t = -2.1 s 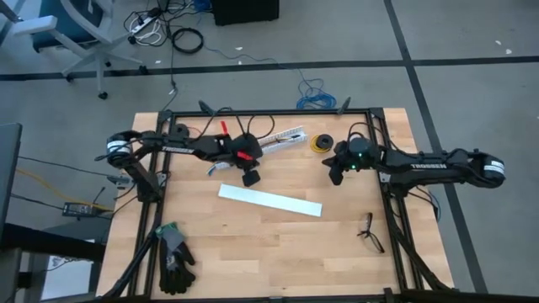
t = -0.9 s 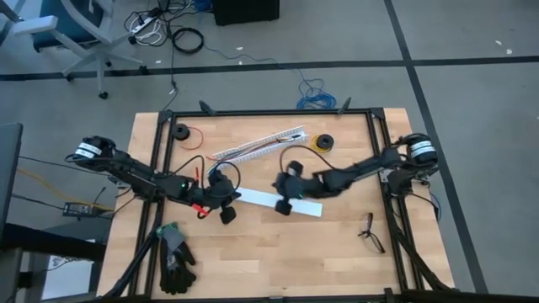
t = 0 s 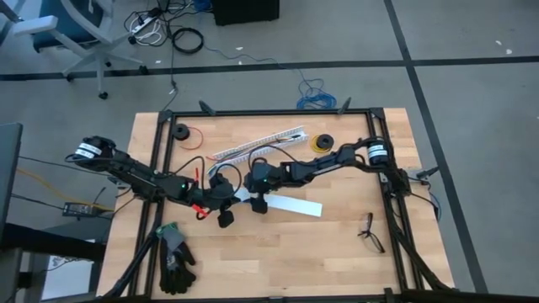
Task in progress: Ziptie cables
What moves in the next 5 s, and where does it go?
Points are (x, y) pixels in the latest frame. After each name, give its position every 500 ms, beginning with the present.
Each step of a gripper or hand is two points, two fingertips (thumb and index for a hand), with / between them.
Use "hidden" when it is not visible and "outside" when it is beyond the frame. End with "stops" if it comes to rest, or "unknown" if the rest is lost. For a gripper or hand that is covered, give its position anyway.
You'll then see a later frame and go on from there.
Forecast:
white duct cover strip: (269, 200) (270, 198) (271, 196) (278, 194) (287, 191) (300, 191) (310, 185) (319, 177) (325, 173) stops
robot's left gripper: (240, 200)/(240, 201) (241, 201)/(241, 201) (241, 201)/(241, 201) (241, 201)/(241, 201) (242, 200)/(242, 201) (247, 188)/(247, 189) (252, 167)/(252, 168) (264, 132)/(264, 133) (267, 122)/(271, 131) (279, 117)/(283, 126) (285, 127)/(287, 137)
robot's right gripper: (242, 201)/(243, 184) (243, 202)/(245, 186) (249, 200)/(250, 188) (250, 200)/(251, 188) (258, 195)/(259, 183) (273, 195)/(274, 184) (289, 180)/(291, 168) (299, 169)/(301, 157) (302, 169)/(305, 157) stops

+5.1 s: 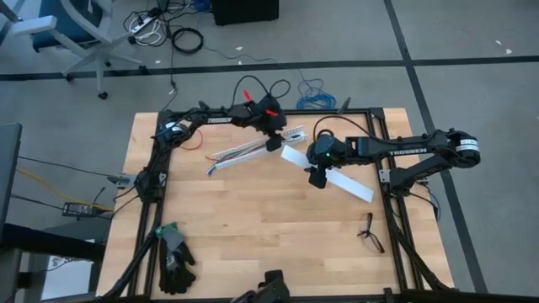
white duct cover strip: (327, 173) (328, 170) (329, 167) (331, 163) (334, 161) (334, 161) (334, 160) (334, 160) (334, 158) (331, 159) (330, 158)
white slotted duct with wires: (259, 148) (246, 141) (242, 145) (238, 147) (244, 151) (245, 155) (240, 148) (236, 141) (240, 155) stops
black spool of red wire: (180, 132) (180, 132) (182, 130) (185, 127) (204, 120) stops
human hand: outside (231, 301)/(228, 294) (229, 301)/(224, 297) (229, 301)/(222, 298) outside (229, 300)/(220, 294) outside outside outside (226, 285)/(211, 293) (218, 285)/(203, 293)
robot's left gripper: (283, 130)/(285, 139) (266, 138)/(266, 139) (256, 149)/(256, 151) (263, 139)/(261, 147) (271, 140)/(268, 148) (266, 129)/(265, 138) (250, 111)/(250, 121) (249, 109)/(249, 118) (262, 139)/(258, 148) (252, 120)/(251, 130) (234, 117)/(232, 127)
robot's right gripper: (305, 169)/(308, 158) (306, 165)/(310, 154) (307, 160)/(311, 150) (309, 158)/(312, 148) (311, 155)/(315, 145) (311, 156)/(314, 145) (311, 156)/(314, 145) (311, 154)/(315, 143) (312, 152)/(316, 142) (308, 154)/(311, 144) (307, 152)/(311, 142)

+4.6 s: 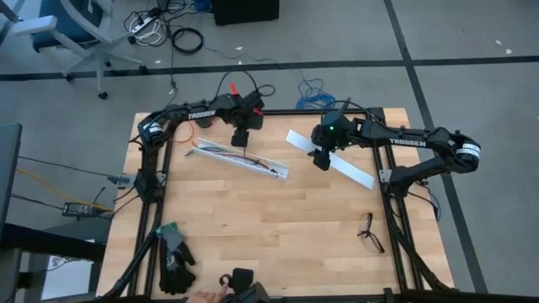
white slotted duct with wires: (241, 158) (237, 156) (235, 155) (233, 154) (231, 149) (240, 160) (247, 170) stops
human hand: (226, 285)/(211, 293) (215, 285)/(201, 293) (219, 293)/(208, 298) (206, 291)/(194, 299) (197, 284)/(180, 293) (204, 296)/(192, 297) outside outside outside outside outside
robot's left gripper: (248, 123)/(246, 133) (230, 113)/(228, 123) (243, 128)/(241, 138) (229, 132)/(227, 141) (209, 120)/(205, 129) (238, 142)/(235, 151) (252, 145)/(248, 154) (250, 149)/(250, 150) (226, 128)/(226, 129) (256, 126)/(256, 127) (279, 141)/(279, 143)

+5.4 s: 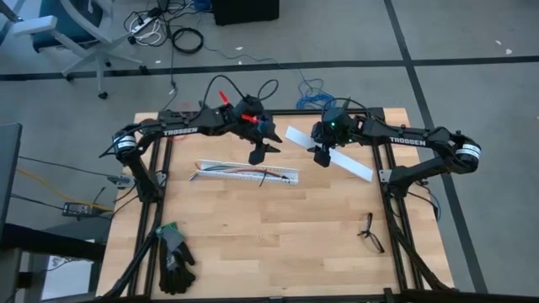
white duct cover strip: (329, 154) (329, 154) (329, 154) (329, 155) (330, 157) (331, 163) (333, 169) (333, 175) (330, 179) stops
white slotted duct with wires: (248, 172) (248, 172) (248, 172) (248, 172) (248, 173) (246, 172) (244, 172) (242, 171) (239, 165) stops
robot's left gripper: (281, 141)/(279, 150) (282, 144)/(281, 157) (289, 156)/(288, 169) (291, 162)/(290, 174) (292, 170)/(290, 182) (293, 170)/(292, 181) (286, 177)/(284, 186) (283, 171)/(281, 180) (279, 162)/(278, 171) stops
robot's right gripper: (308, 149)/(310, 139) (308, 149)/(310, 139) (308, 149)/(310, 139) (308, 150)/(311, 139) (308, 150)/(311, 140) (309, 151)/(313, 141) (313, 159)/(315, 149) (316, 174)/(317, 164) (312, 181)/(312, 171) stops

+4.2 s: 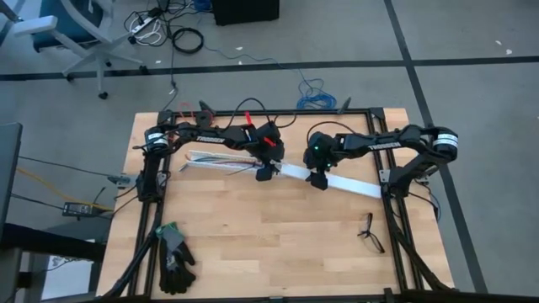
white duct cover strip: (329, 180) (330, 180) (330, 180) (331, 179) (330, 181) (330, 182) (332, 177) (334, 170) (337, 166) (339, 162) (339, 162)
robot's right gripper: (310, 182)/(310, 172) (312, 175)/(313, 164) (312, 180)/(312, 170) (310, 172)/(311, 162) (309, 167)/(310, 157) (309, 177)/(310, 167) (307, 177)/(307, 172) (313, 164)/(313, 164) (318, 160)/(318, 159) stops

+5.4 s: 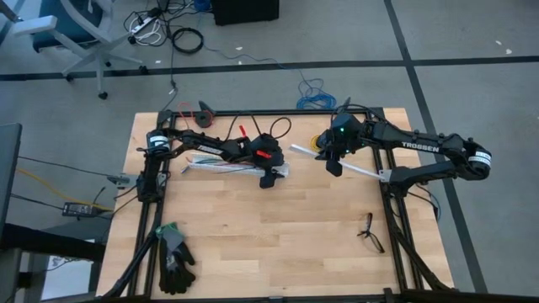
white duct cover strip: (339, 162) (339, 162) (334, 163) (332, 163) (331, 163) (329, 162) (326, 158) stops
black spool of yellow wire: (323, 143) (323, 143) (323, 142) (324, 141) (326, 139) (327, 138) (329, 136) stops
robot's left gripper: (285, 163)/(284, 176) (286, 163)/(284, 173) (284, 161)/(282, 171) stops
robot's right gripper: (318, 159)/(318, 159) (314, 157)/(314, 157) (309, 154)/(309, 154) (310, 165)/(310, 165) (305, 163)/(305, 163) (304, 157)/(304, 157) (303, 155)/(304, 155) (304, 157)/(306, 156) (303, 153)/(305, 152) (304, 142)/(304, 140) (319, 139)/(321, 131)

